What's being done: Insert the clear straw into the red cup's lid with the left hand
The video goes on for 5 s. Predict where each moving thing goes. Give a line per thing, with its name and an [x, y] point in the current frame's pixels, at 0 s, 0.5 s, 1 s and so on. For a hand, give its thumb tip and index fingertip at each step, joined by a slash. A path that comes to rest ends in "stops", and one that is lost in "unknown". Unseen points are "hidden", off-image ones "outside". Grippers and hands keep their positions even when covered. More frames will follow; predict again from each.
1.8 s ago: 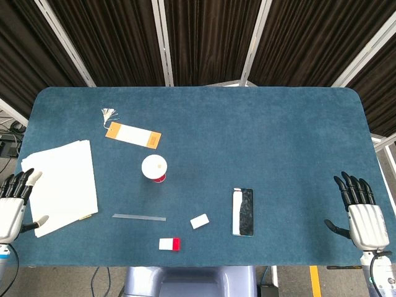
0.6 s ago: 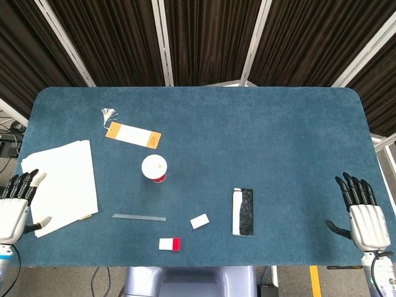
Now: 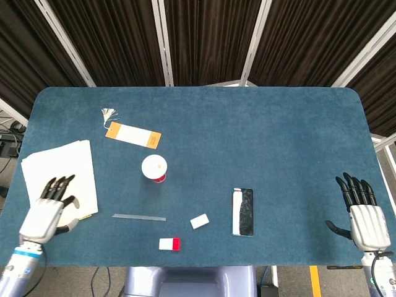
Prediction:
clear straw: [139, 217] [139, 217] [139, 217] [140, 217] [141, 218] [142, 217] [140, 212] [134, 198] [140, 171] [156, 151] [167, 150]
left robot hand: [78, 220]/[78, 207] [104, 217]/[104, 207] [120, 218]/[121, 210] [127, 221]/[129, 214] [134, 220]/[136, 213] [137, 218]/[139, 213] [136, 213]/[137, 209] [131, 200]/[132, 195] [137, 175]/[138, 170] [153, 158]/[155, 152] [164, 156]/[166, 151]

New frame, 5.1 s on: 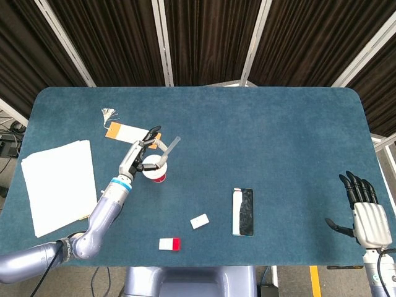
clear straw: [168, 150] [168, 152] [168, 152] [168, 153] [168, 152] [170, 154] [169, 156] [162, 155] [163, 163] stops
left robot hand: [166, 157]/[167, 152] [166, 159]/[167, 154] [165, 158]/[166, 153] [164, 159]/[165, 154] [164, 158]/[165, 153] [166, 160]/[167, 155] [166, 162]/[168, 157] [165, 164]/[168, 156] [164, 163]/[167, 152] [159, 161]/[162, 145] [104, 183]/[106, 154]

